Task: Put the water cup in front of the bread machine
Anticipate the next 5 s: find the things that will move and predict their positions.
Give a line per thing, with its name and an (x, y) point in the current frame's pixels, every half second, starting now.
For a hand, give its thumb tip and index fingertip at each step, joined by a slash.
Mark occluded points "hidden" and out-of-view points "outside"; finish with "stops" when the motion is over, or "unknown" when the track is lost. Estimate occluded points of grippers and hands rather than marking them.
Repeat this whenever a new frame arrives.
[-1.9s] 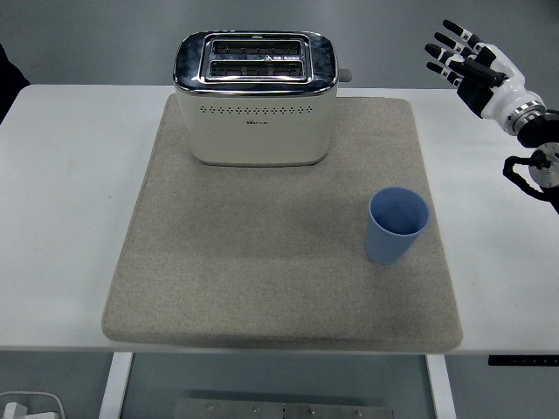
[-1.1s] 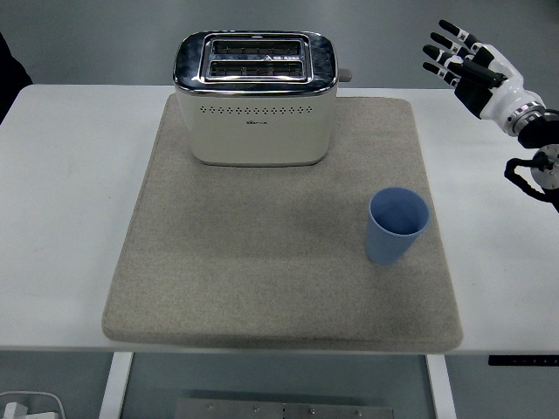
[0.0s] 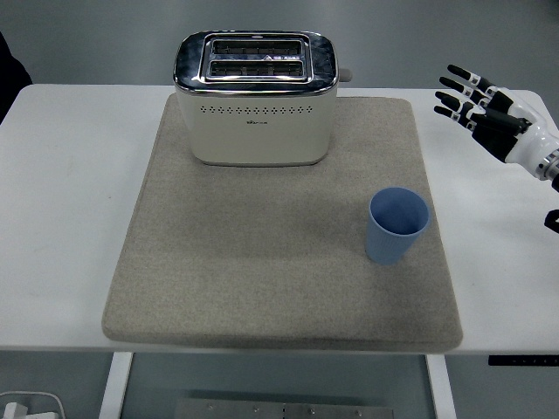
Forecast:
blue plastic cup: (397, 224) (397, 224) (397, 224) (397, 224) (397, 224) (397, 224) (397, 224) (397, 224) (395, 224) (394, 225) (386, 229)
black and white robot hand: (471, 117)/(449, 67) (489, 138)/(489, 98) (505, 186)/(500, 133) (490, 231)/(480, 170) (454, 246)/(448, 184) (429, 249)/(424, 185) (408, 250)/(405, 186) (399, 248)/(397, 185) (392, 246)/(391, 184) (382, 248)/(380, 188) (370, 252)/(366, 196)

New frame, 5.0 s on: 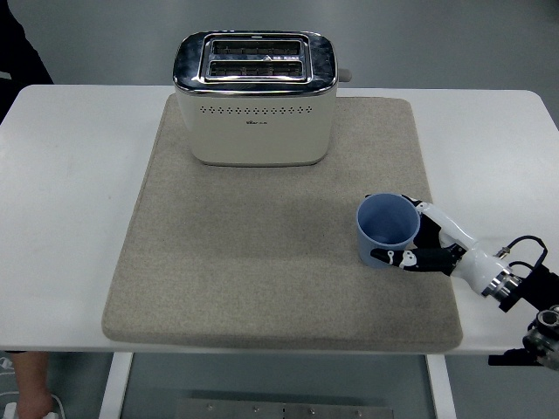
blue plastic cup: (387, 230) (361, 214) (302, 204) (249, 196) (235, 191) (245, 186) (247, 196) (258, 198) (267, 201) (272, 204) (280, 205)
black and white robot hand: (371, 253)/(367, 196) (346, 234)/(348, 181) (287, 226)/(290, 170) (234, 218)/(238, 162) (222, 212)/(225, 157) (231, 209)/(238, 153) (232, 209)/(233, 147) (239, 203)/(240, 141) (247, 202)/(248, 138) (256, 206)/(256, 142) (268, 208)/(268, 143)

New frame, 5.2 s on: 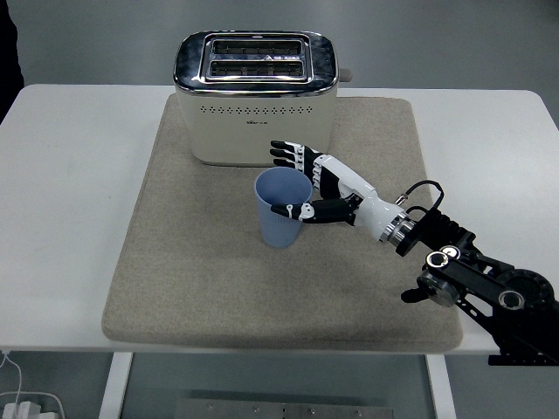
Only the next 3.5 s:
black and white robot hand: (272, 209)/(272, 143) (288, 210)/(287, 147) (318, 206)/(317, 141) (356, 166)/(358, 111) (368, 135)/(377, 92) (384, 124)/(386, 90) (384, 108)/(386, 81) (383, 97)/(385, 72)

